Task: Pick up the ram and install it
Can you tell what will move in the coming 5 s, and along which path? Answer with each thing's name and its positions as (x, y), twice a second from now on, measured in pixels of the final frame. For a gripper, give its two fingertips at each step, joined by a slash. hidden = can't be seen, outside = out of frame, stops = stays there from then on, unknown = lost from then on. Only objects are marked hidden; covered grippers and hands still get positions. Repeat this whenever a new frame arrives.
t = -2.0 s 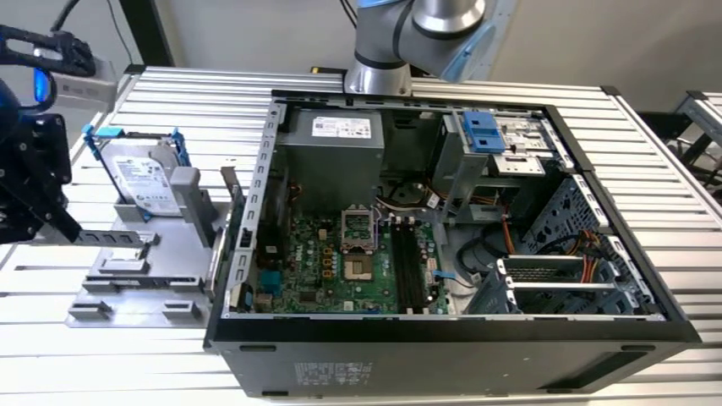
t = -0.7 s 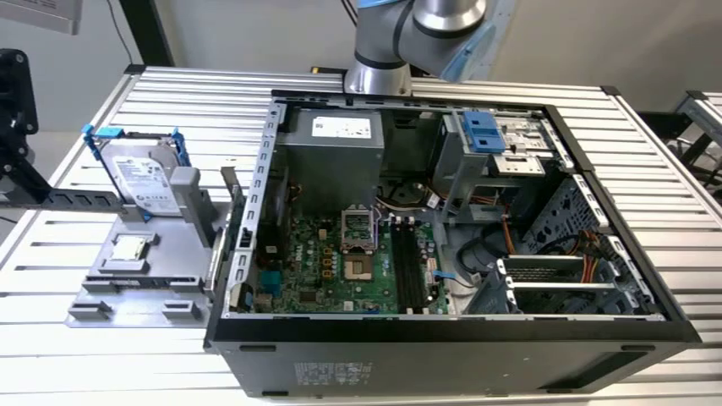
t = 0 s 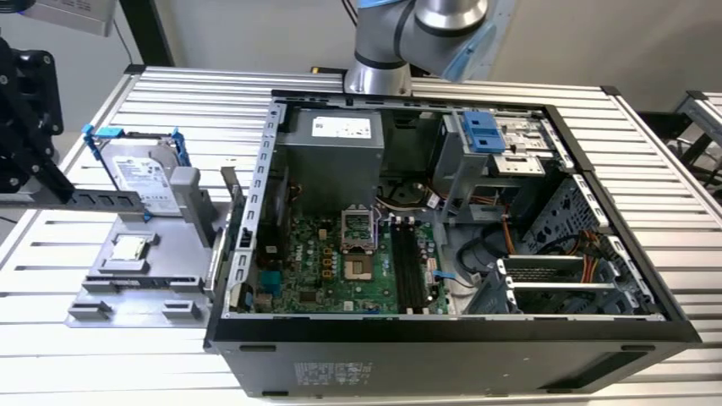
RAM stick: (62, 200) (82, 200) (97, 200) (102, 200) (104, 200) (110, 200) (119, 200) (128, 200) (137, 200) (148, 200) (159, 200)
gripper: (59, 195)/(59, 195) (80, 195)/(80, 195) (100, 195)/(100, 195) (103, 195)/(103, 195) (104, 195)/(104, 195) (112, 195)/(112, 195) (120, 195)/(120, 195) (130, 195)/(130, 195) (141, 196)/(141, 196) (151, 196)/(151, 196) (162, 196)/(162, 196)

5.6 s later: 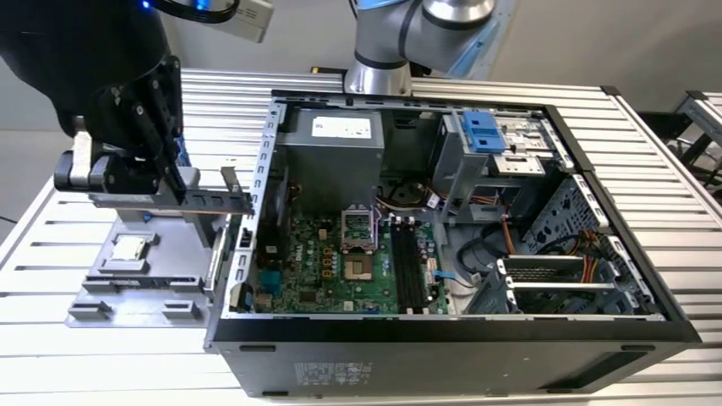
RAM stick: (171, 201) (180, 201) (189, 201) (197, 201) (203, 201) (209, 201) (215, 201) (221, 201) (229, 201) (238, 201) (256, 201)
gripper: (174, 196)/(174, 196) (184, 196)/(184, 196) (193, 196)/(193, 196) (201, 197)/(201, 197) (210, 197)/(210, 197) (217, 197)/(217, 197) (222, 197)/(222, 197) (228, 197)/(228, 197) (234, 197)/(234, 197) (243, 197)/(243, 197) (259, 197)/(259, 197)

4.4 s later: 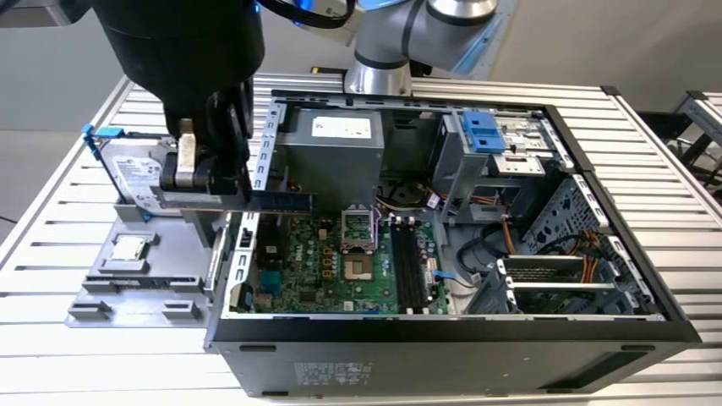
RAM stick: (235, 201) (252, 201) (270, 202) (283, 202) (296, 201) (307, 201) (318, 201) (329, 201) (340, 201) (350, 200) (361, 200)
gripper: (241, 197)/(241, 197) (255, 197)/(255, 197) (273, 198)/(273, 198) (287, 198)/(287, 198) (299, 198)/(299, 198) (310, 198)/(310, 198) (322, 198)/(322, 198) (333, 198)/(333, 198) (345, 198)/(345, 198) (356, 199)/(356, 199) (366, 198)/(366, 198)

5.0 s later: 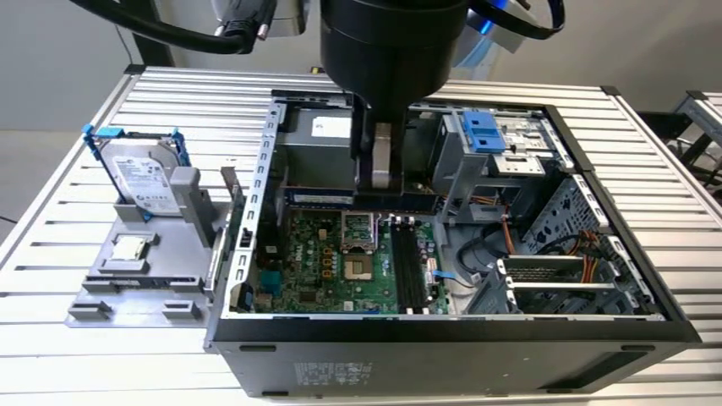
RAM stick: (361, 200) (366, 196) (374, 193) (384, 188) (394, 183) (405, 178) (419, 174) (435, 171) (439, 163) (440, 155) (440, 149)
gripper: (366, 198)/(366, 198) (372, 195)/(372, 195) (380, 192)/(380, 192) (389, 187)/(389, 187) (396, 181)/(396, 181) (406, 176)/(406, 176) (422, 173)/(422, 173) (439, 170)/(439, 170) (442, 162)/(442, 162) (441, 153)/(441, 153) (442, 148)/(442, 148)

